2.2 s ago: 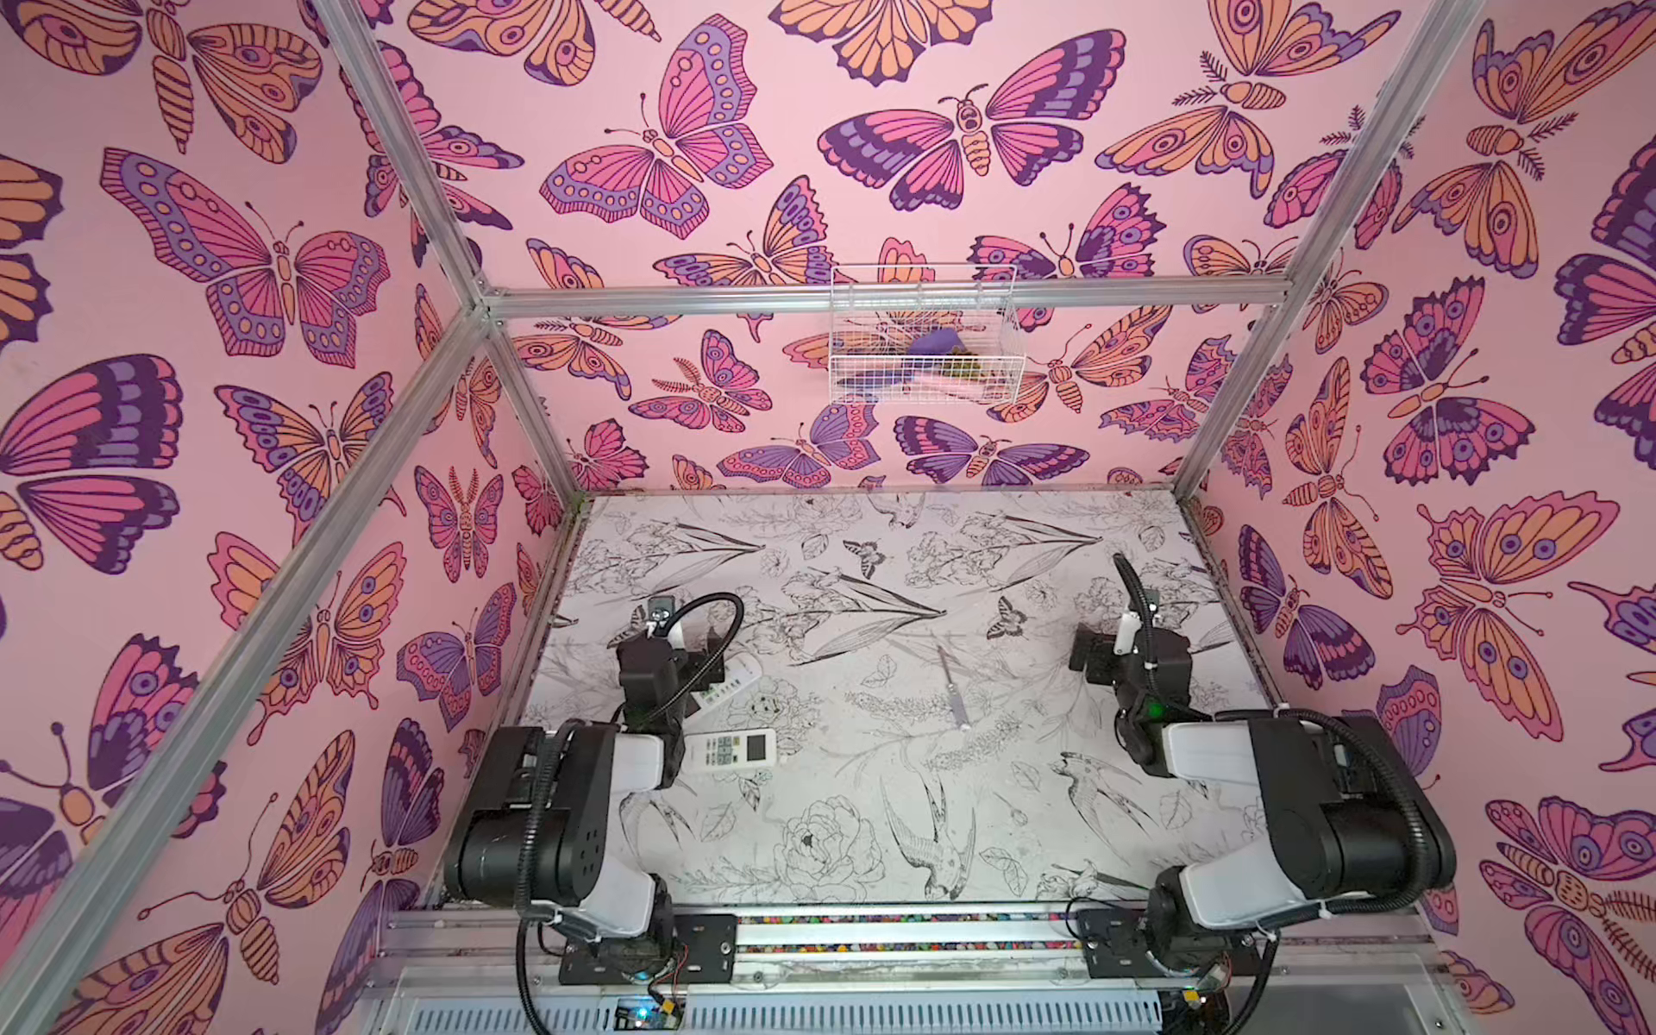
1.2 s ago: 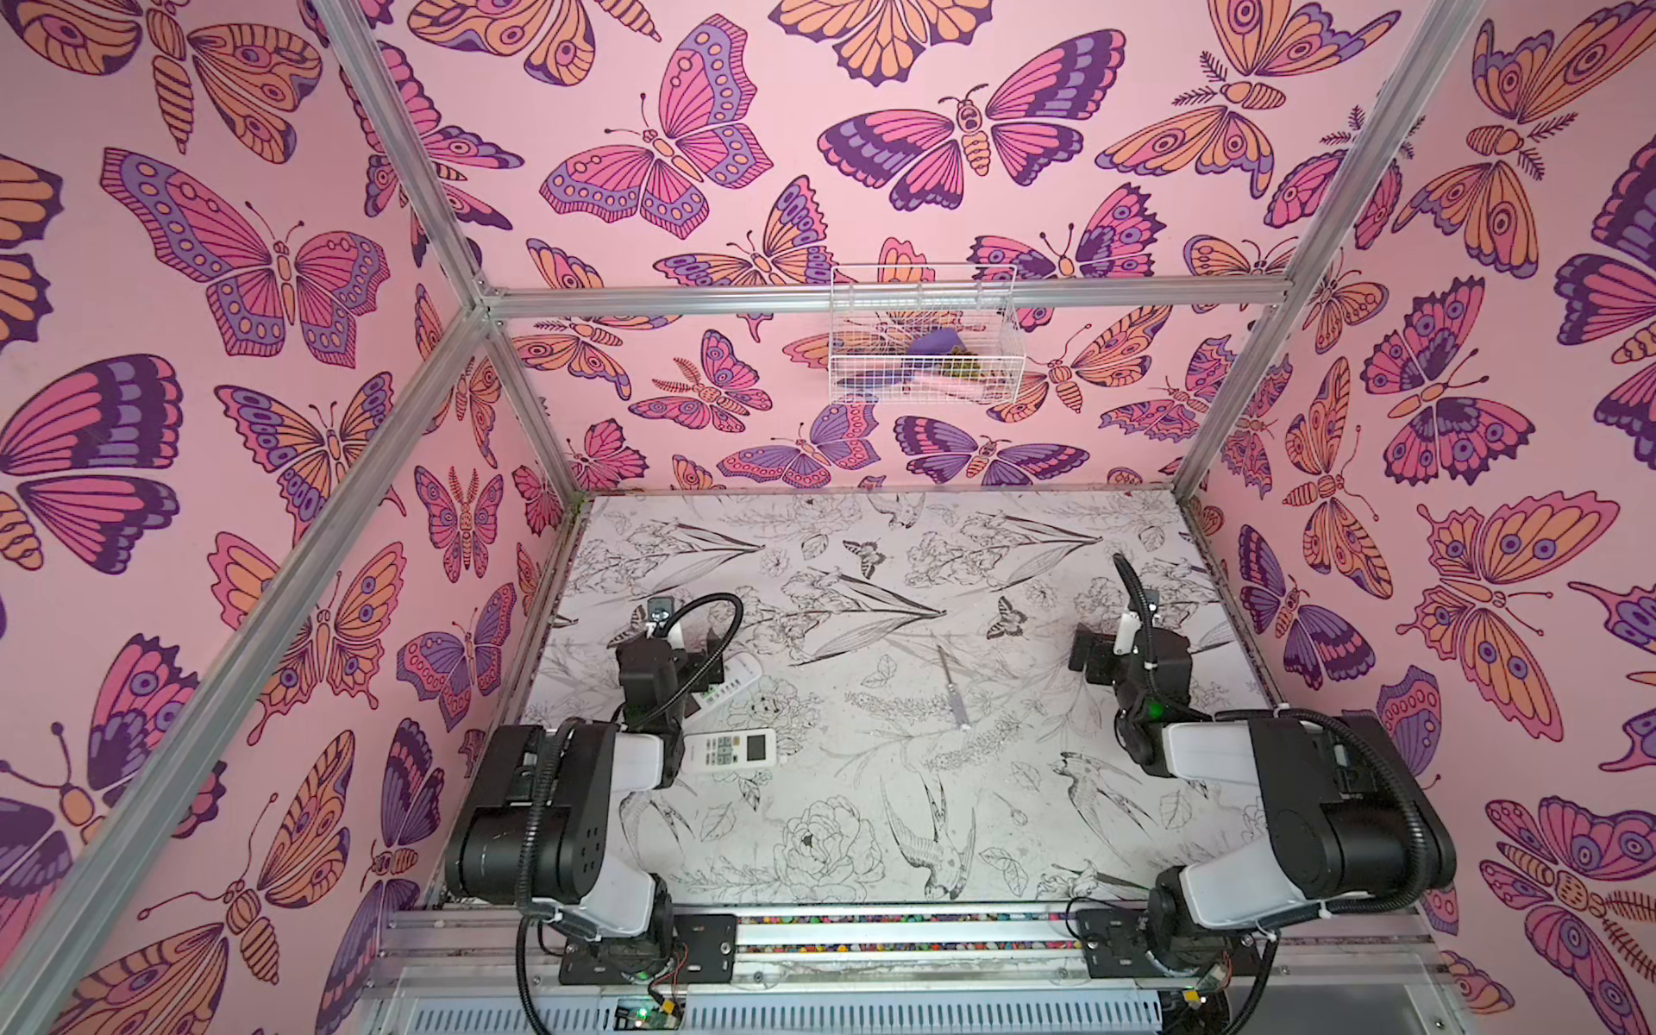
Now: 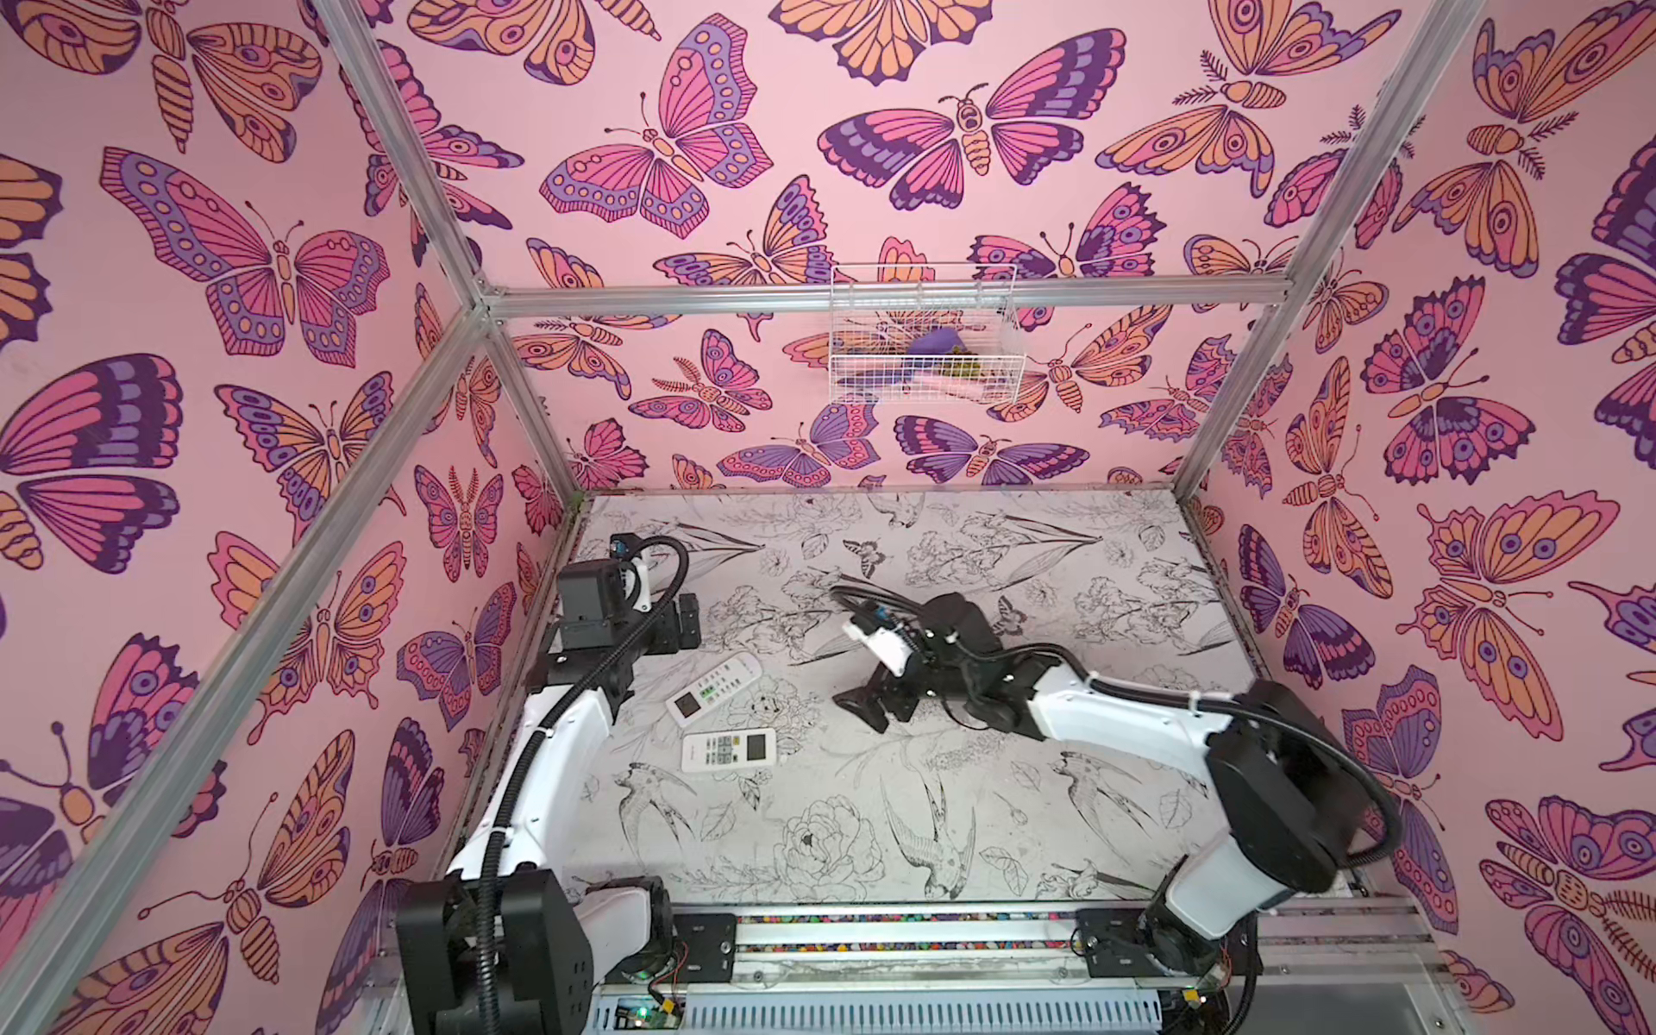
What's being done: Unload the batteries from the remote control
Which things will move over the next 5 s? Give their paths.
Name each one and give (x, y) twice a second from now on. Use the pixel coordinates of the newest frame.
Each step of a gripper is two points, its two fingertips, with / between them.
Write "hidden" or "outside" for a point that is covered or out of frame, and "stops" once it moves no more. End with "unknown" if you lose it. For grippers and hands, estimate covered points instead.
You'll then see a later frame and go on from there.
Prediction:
white remote control: (730, 750) (730, 750) (730, 750) (746, 738) (806, 690) (859, 645) (894, 616) (901, 617) (909, 616) (913, 611) (895, 536)
left gripper: (699, 642)/(696, 600) (694, 641)/(691, 597) (694, 639)/(692, 595) (704, 637)/(706, 593) (732, 630)/(754, 586) (802, 637)/(823, 582) (865, 641)/(882, 578) (886, 631)/(901, 579) (894, 624)/(904, 589) (898, 618)/(906, 593) (887, 577)/(900, 546)
right gripper: (872, 730)/(833, 696) (792, 773)/(771, 747) (771, 777)/(769, 737) (774, 759)/(779, 724) (832, 713)/(837, 683) (887, 664)/(888, 644) (925, 632)/(923, 618) (930, 635)/(930, 618) (940, 638)/(941, 616) (950, 644)/(955, 616) (988, 693)/(965, 644)

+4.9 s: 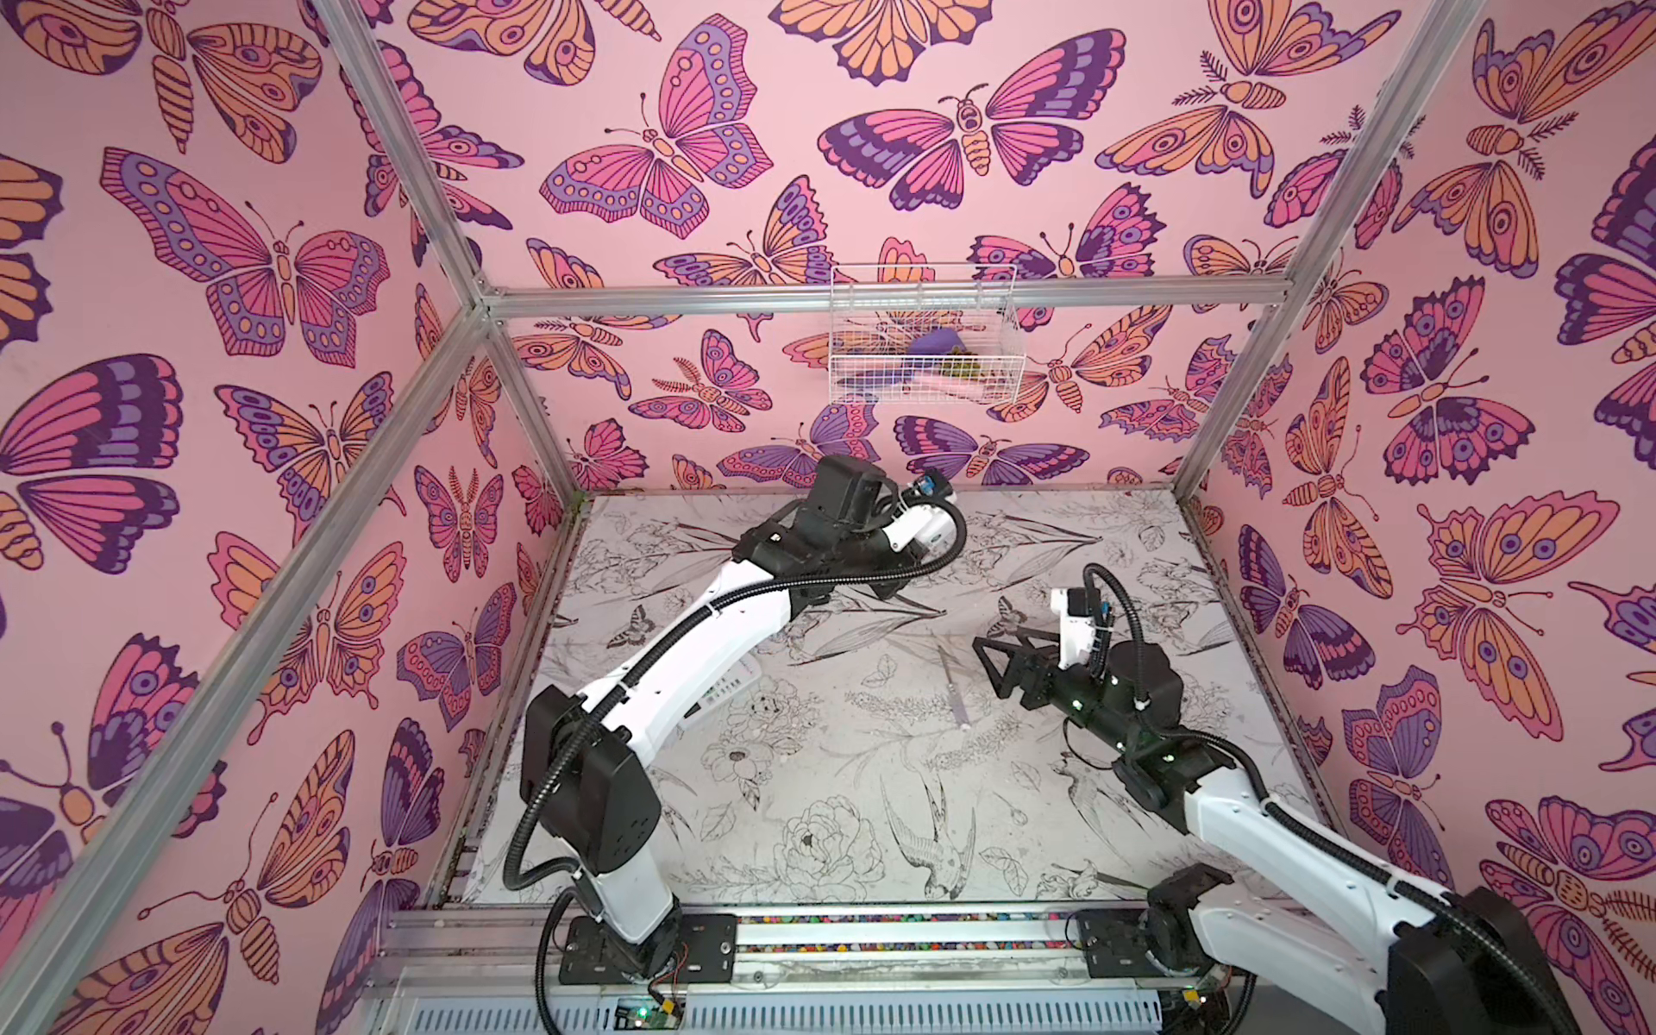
white remote control: (903, 541) (887, 544) (877, 554) (873, 565) (883, 583) (899, 606) (914, 629) (915, 653) (904, 667) (895, 670) (883, 660)
white battery cover: hidden hidden hidden (868, 600) (878, 614) (903, 631) (930, 651) (941, 671) (931, 681) (921, 680) (906, 670)
left gripper: (895, 580)/(908, 551) (885, 575)/(893, 548) (881, 573)/(884, 550) (882, 574)/(882, 554) (898, 577)/(898, 556) (898, 581)/(899, 562) (866, 588)/(868, 573) (860, 617)/(860, 601) (875, 650)/(875, 633) stops
right gripper: (996, 691)/(976, 642) (942, 677)/(922, 629) (888, 657)/(872, 612) (862, 643)/(850, 603) (871, 642)/(862, 609) (893, 653)/(890, 624) (921, 671)/(927, 642) (933, 689)/(943, 661) (921, 699)/(934, 669) (905, 698)/(923, 667) (898, 693)/(913, 659)

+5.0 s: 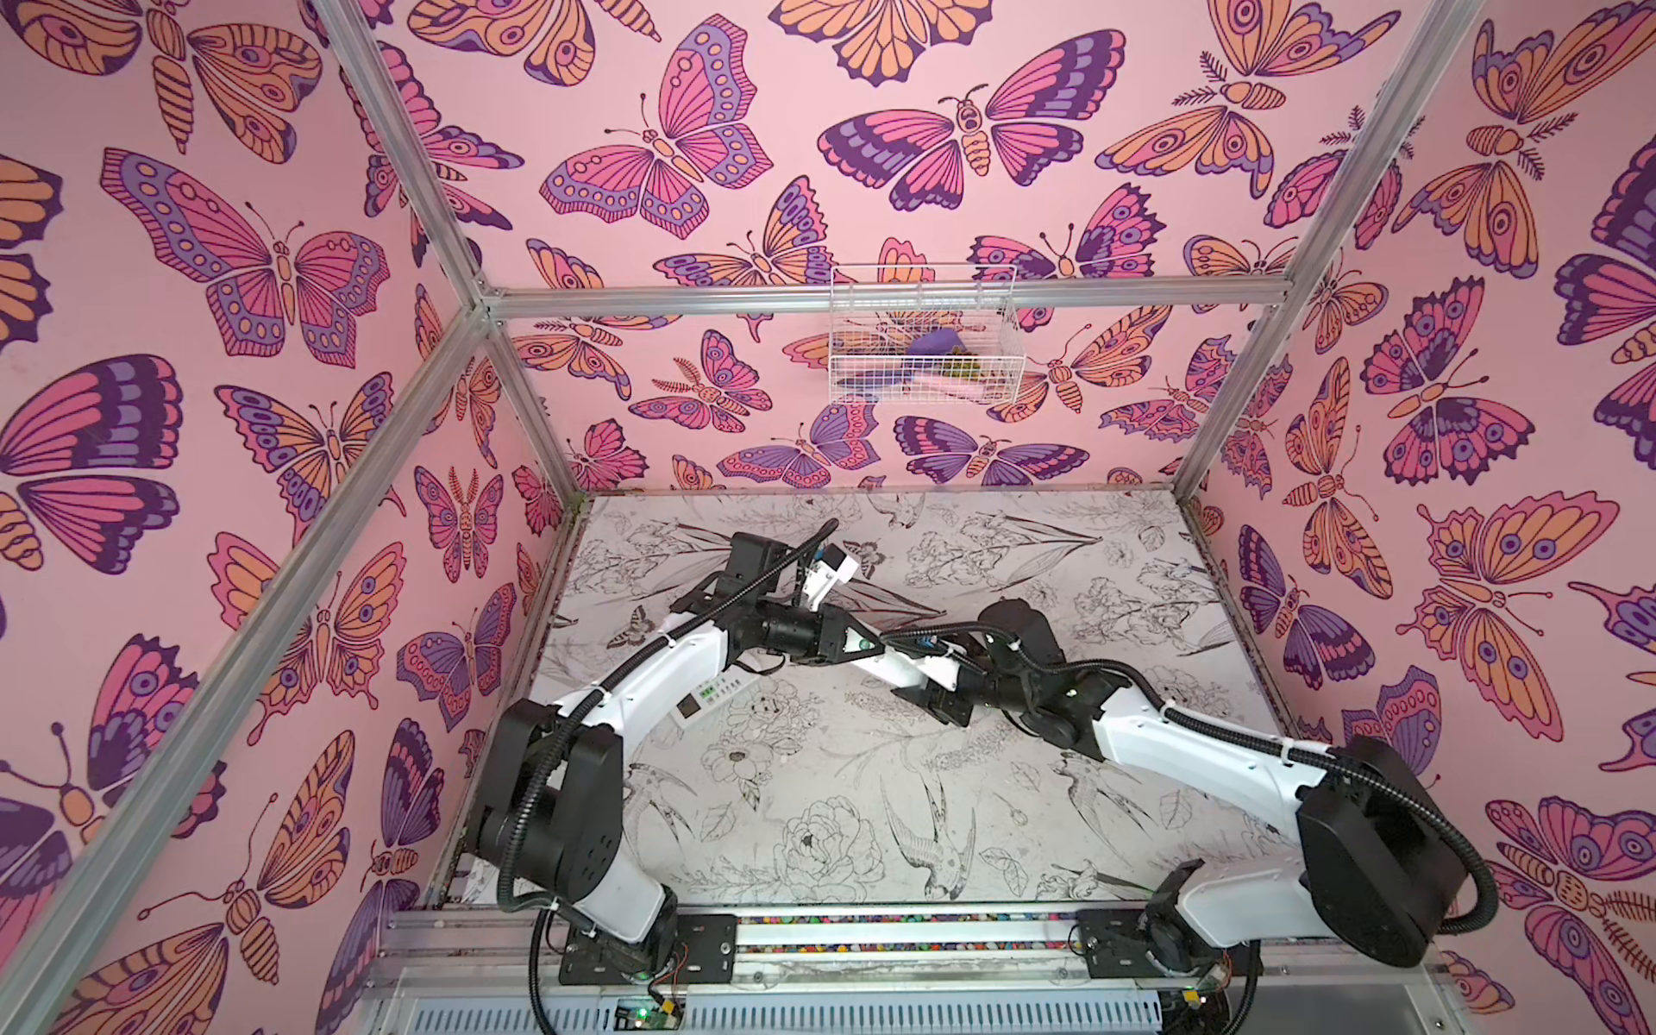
white remote control: (887, 662) (818, 621) (810, 615) (803, 608) (810, 609) (820, 612) stops
white battery cover: (911, 673) (846, 626) (839, 619) (831, 611) (839, 611) (848, 614) stops
left gripper: (877, 657)/(882, 644) (812, 621)/(818, 608) (805, 617)/(809, 604) (797, 612)/(800, 599) (804, 612)/(806, 599) (812, 614)/(814, 601) stops
right gripper: (895, 691)/(913, 657) (939, 719)/(908, 678) (911, 681)/(889, 647) (883, 642)/(869, 615) (861, 622)/(851, 603) (854, 619)/(844, 605) (854, 621)/(844, 608) (854, 624)/(844, 611) stops

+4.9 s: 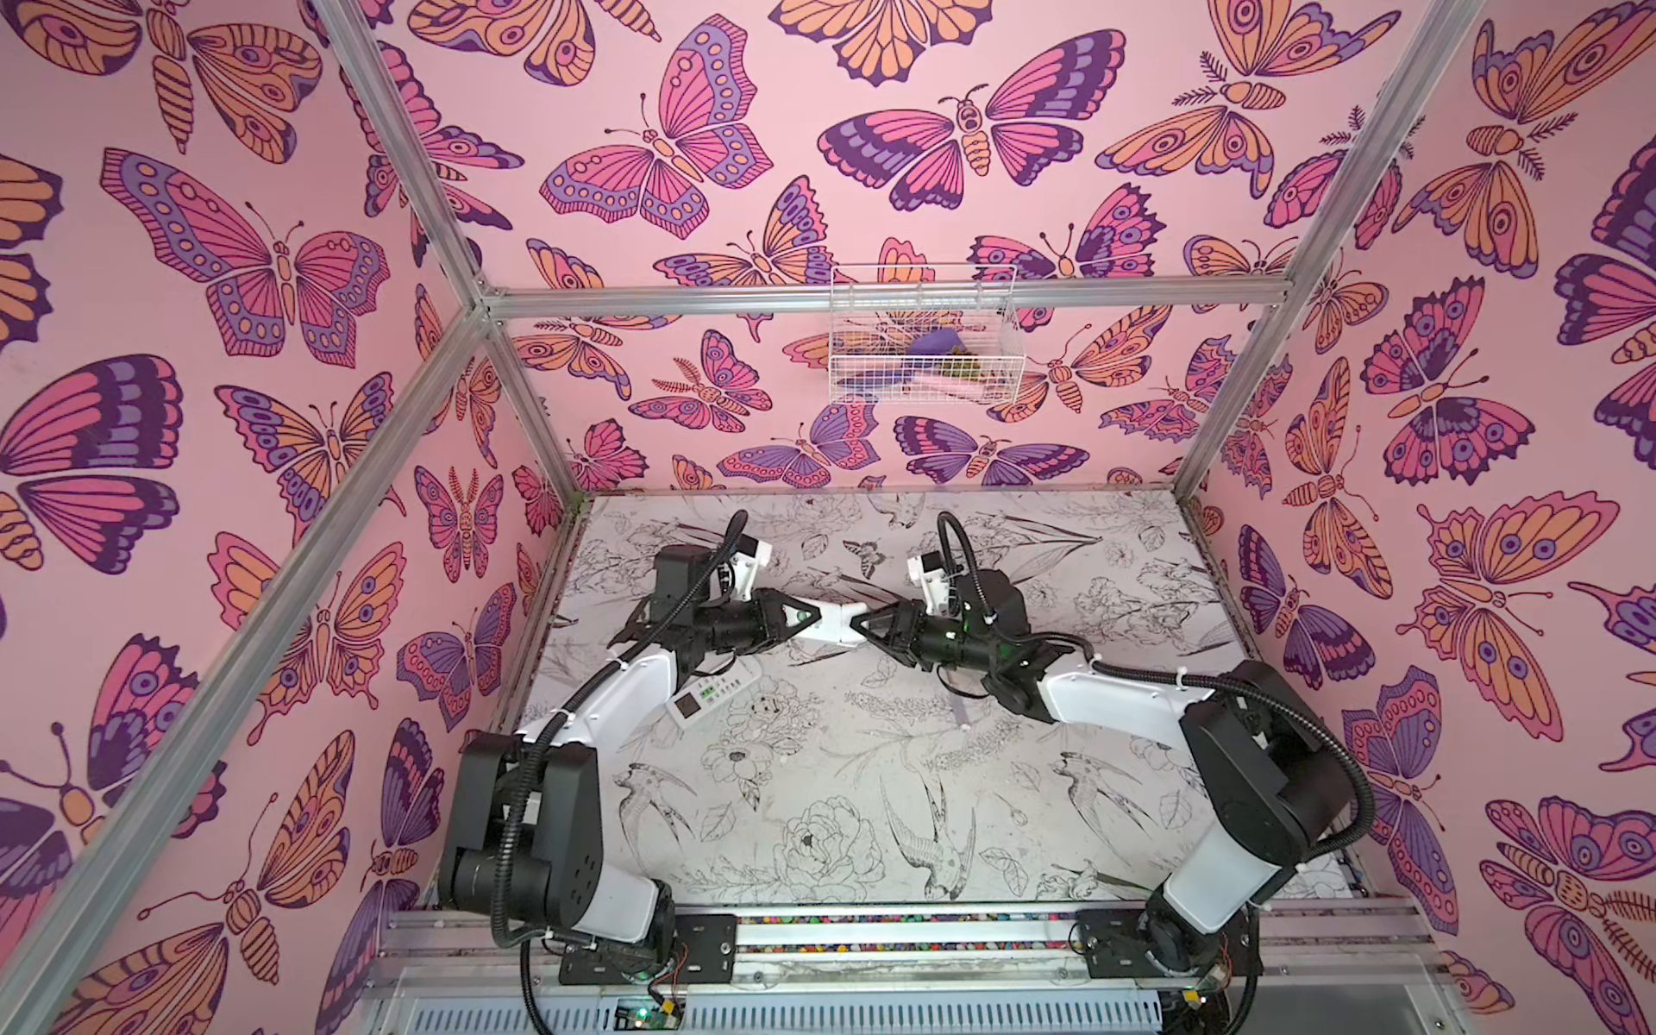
white remote control: (825, 621) (825, 624) (828, 631) (846, 653) (853, 672) (851, 681) stops
white battery cover: (854, 624) (856, 624) (885, 608) (964, 636) hidden hidden hidden hidden (1053, 704) stops
left gripper: (818, 621)/(818, 608) (818, 621)/(820, 611) (828, 631)/(831, 618) (844, 651)/(848, 638) (850, 669)/(856, 658) (849, 678)/(856, 668) (849, 678)/(856, 667) (849, 678)/(856, 665) (842, 681)/(853, 667) (834, 686)/(851, 668) (823, 686)/(846, 665)
right gripper: (859, 631)/(851, 618) (859, 631)/(851, 621) (887, 618)/(880, 605) (962, 650)/(954, 637) (1024, 686)/(1020, 667) (1047, 709)/(1045, 686) (1044, 712)/(1042, 687) (1043, 707)/(1040, 678) (979, 705)/(980, 680) (948, 707)/(952, 685) (951, 712)/(953, 692)

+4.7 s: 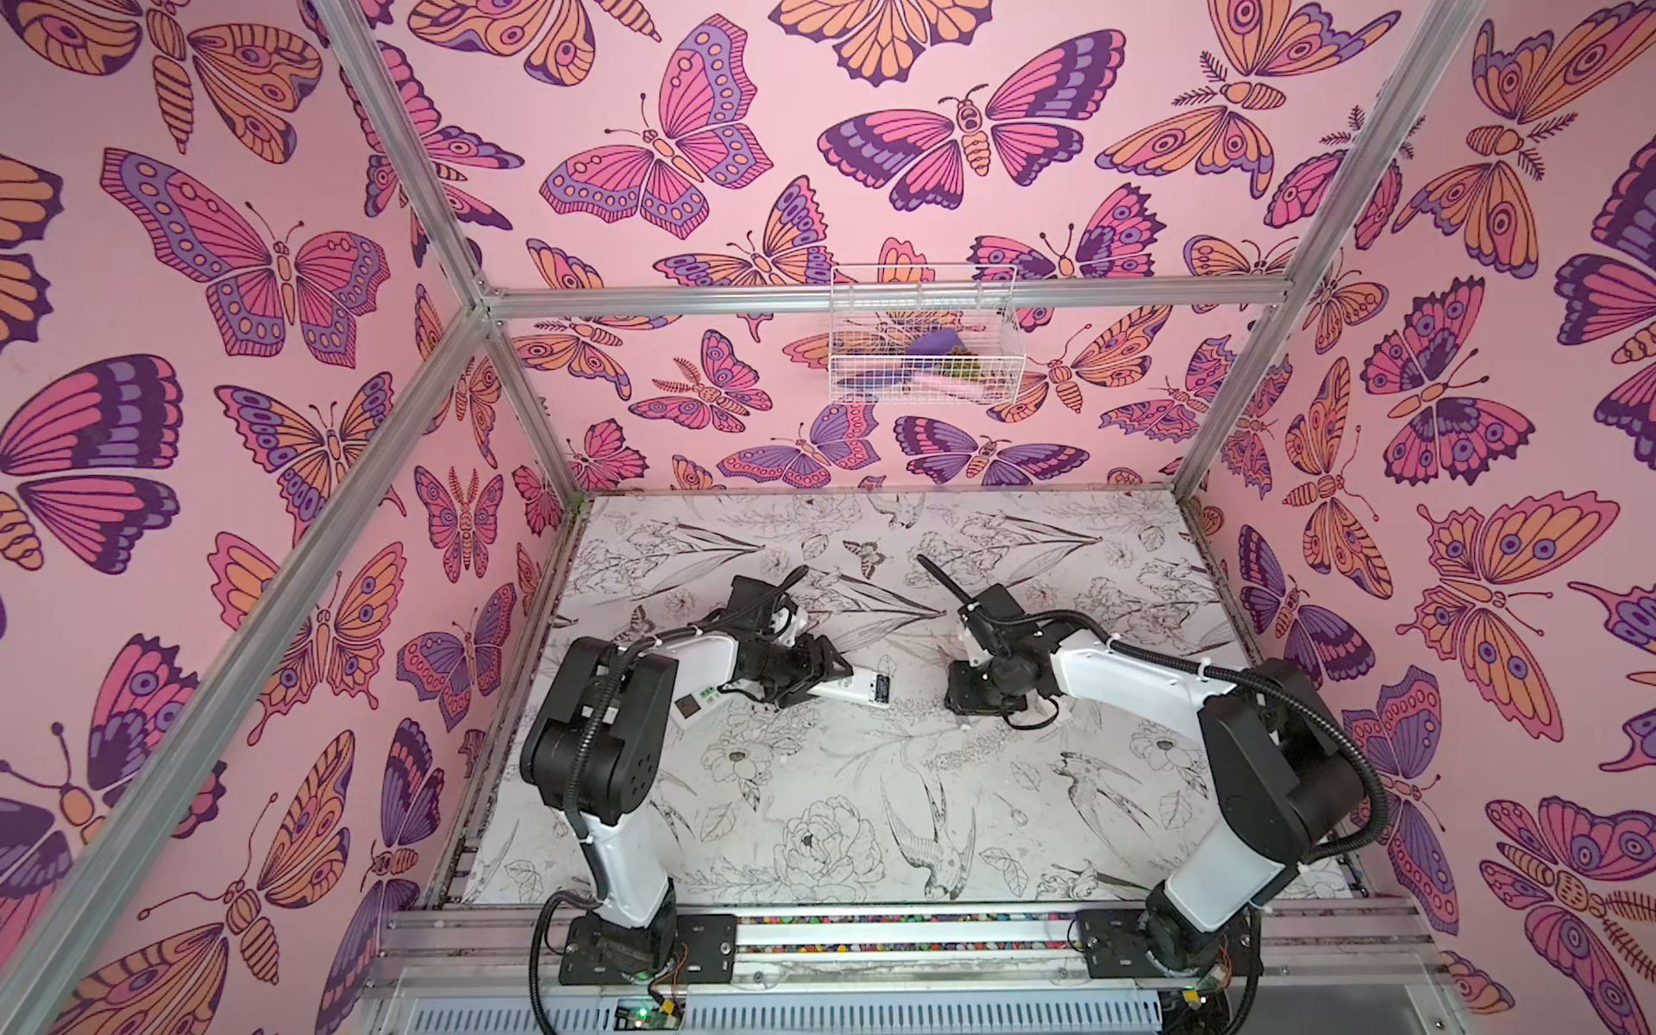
clear-handled screwdriver: (952, 688) (952, 688) (942, 679) (921, 667) (897, 662) (883, 657) (872, 651) (853, 637) (830, 621) (829, 613) (844, 615)
left gripper: (831, 688)/(851, 668) (817, 685)/(841, 662) (816, 658)/(835, 637) (826, 627)/(835, 610) (841, 630)/(849, 614) (860, 643)/(866, 630) (856, 644)/(860, 634) (834, 631)/(837, 621) (809, 619)/(812, 610) stops
right gripper: (950, 709)/(955, 688) (951, 714)/(951, 695) (947, 705)/(942, 690) (934, 691)/(926, 681) (916, 688)/(910, 677) (907, 684)/(905, 672) (921, 687)/(912, 666) (958, 692)/(935, 654) (963, 638)/(939, 604) (919, 607)/(900, 578) (877, 620)/(864, 594)

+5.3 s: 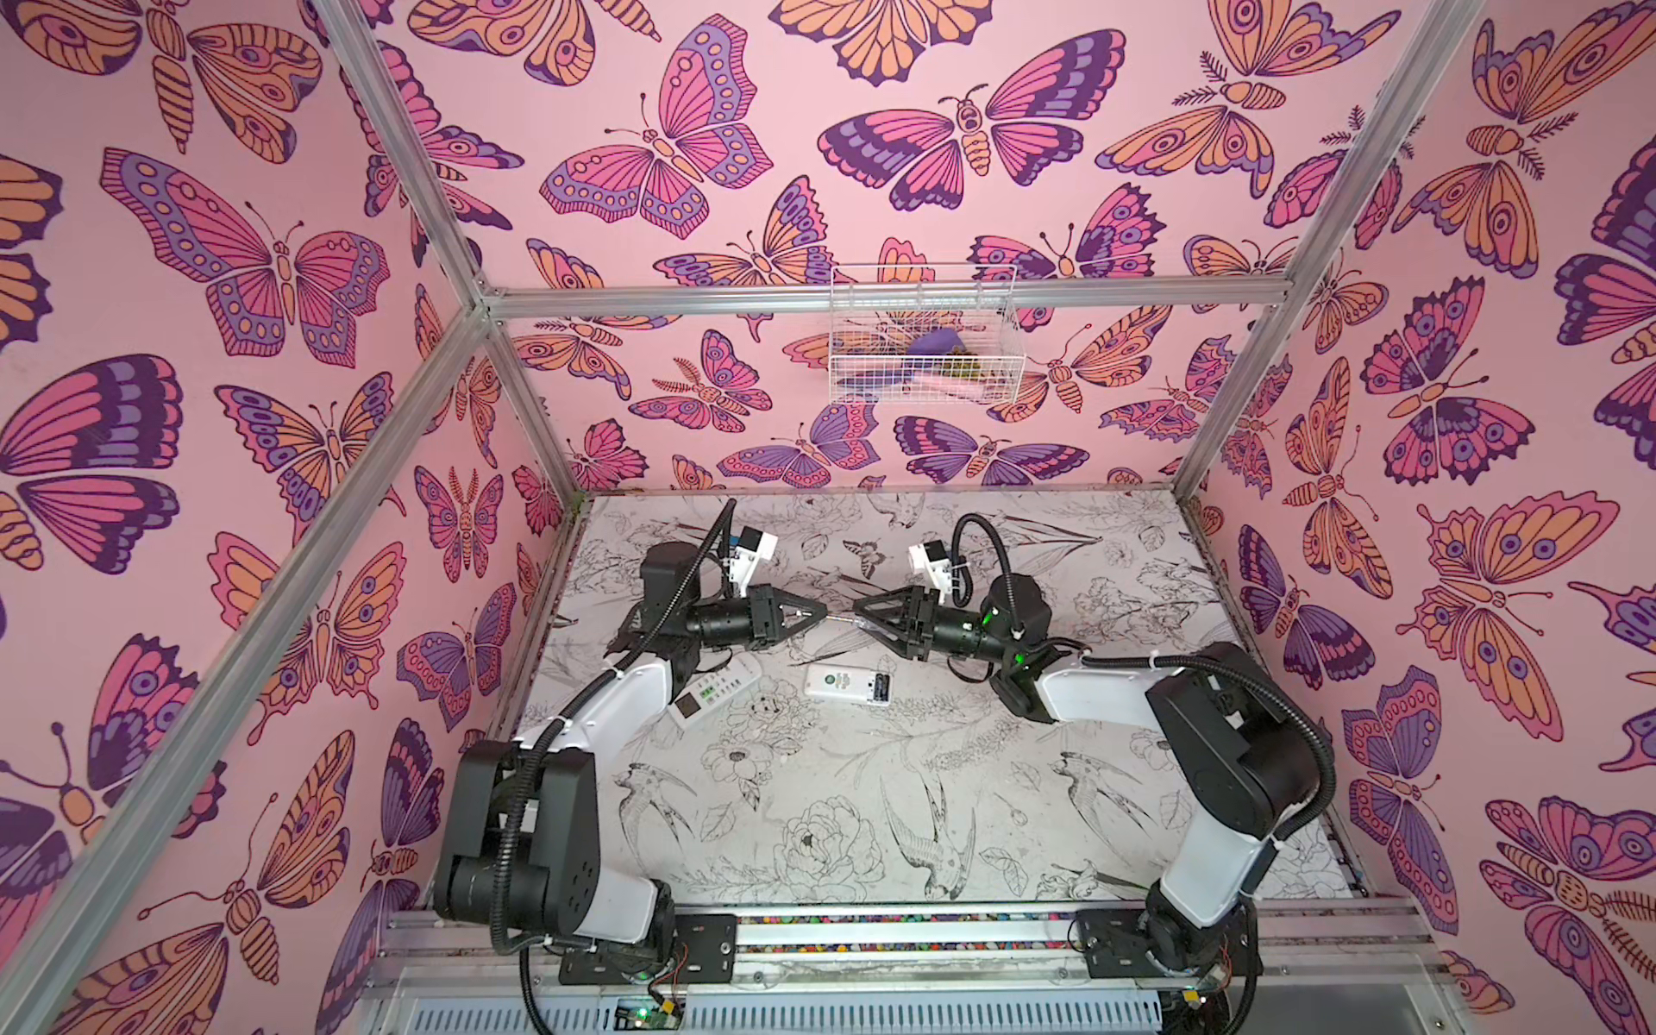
clear-handled screwdriver: (849, 616) (863, 616) (898, 618) (912, 685) (902, 711) (898, 703) (893, 696) stops
left gripper: (825, 616)/(828, 608) (821, 614)/(826, 604) (809, 609)/(821, 594) (835, 658)/(844, 642) (831, 684)/(846, 663) stops
right gripper: (862, 624)/(854, 603) (871, 619)/(867, 611) (915, 621)/(912, 613) (925, 687)/(920, 679) (915, 711)/(910, 703) (909, 705)/(904, 697) (903, 699)/(898, 691) stops

